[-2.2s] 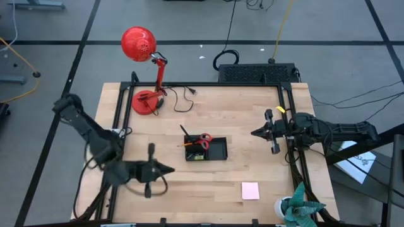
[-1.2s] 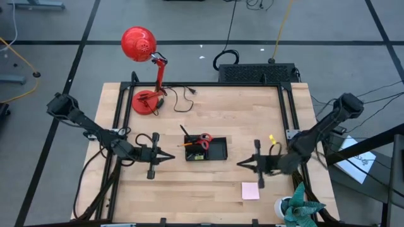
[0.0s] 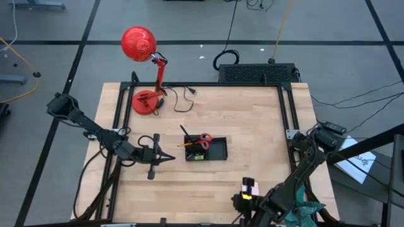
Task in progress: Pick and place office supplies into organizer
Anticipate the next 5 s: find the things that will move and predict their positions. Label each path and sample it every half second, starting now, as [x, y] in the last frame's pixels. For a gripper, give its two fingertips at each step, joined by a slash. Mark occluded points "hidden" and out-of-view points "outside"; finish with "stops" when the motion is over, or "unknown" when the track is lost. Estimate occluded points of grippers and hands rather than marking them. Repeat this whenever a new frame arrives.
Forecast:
pink sticky note pad: [251, 190] [251, 190] [251, 190] [251, 190] [251, 190] [251, 188] [250, 187] [250, 182] [250, 175] [237, 166] [223, 156]
robot's right gripper: [233, 198]/[233, 198] [244, 211]/[244, 211] [240, 220]/[240, 220] [248, 209]/[248, 202] [250, 200]/[250, 191] [253, 195]/[253, 189] [251, 193]/[251, 193] [251, 188]/[251, 188] [250, 181]/[250, 181] [241, 174]/[241, 174] [224, 161]/[224, 161]

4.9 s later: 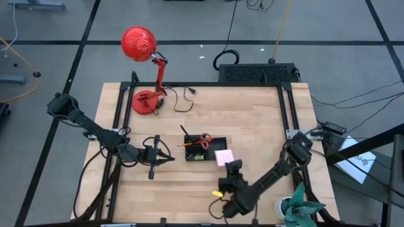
pink sticky note pad: [225, 158] [218, 152] stops
robot's left gripper: [175, 159]/[175, 160] [175, 159]/[175, 160] [175, 159]/[175, 160] [175, 159]/[175, 160] [175, 159]/[175, 160] [175, 159]/[175, 160] [177, 161]/[177, 162] [173, 143]/[173, 143] [155, 137]/[155, 137] [155, 129]/[155, 129] [151, 126]/[151, 126]
robot's right gripper: [227, 163]/[227, 163] [219, 154]/[219, 154] [217, 151]/[217, 151] [216, 151]/[216, 151] [217, 156]/[217, 155] [217, 160]/[217, 154] [211, 169]/[211, 169] [218, 142]/[218, 142] [244, 134]/[244, 134] [247, 125]/[247, 125] [250, 124]/[250, 124]

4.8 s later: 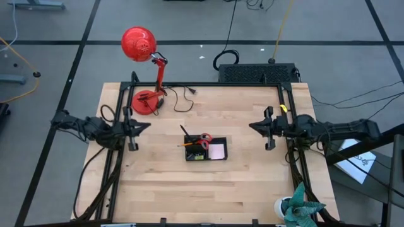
robot's left gripper: [151, 125]/[151, 125] [153, 131]/[153, 131] [158, 132]/[158, 132] [159, 131]/[159, 131] [159, 132]/[159, 132] [159, 133]/[159, 133] [162, 135]/[162, 136] stops

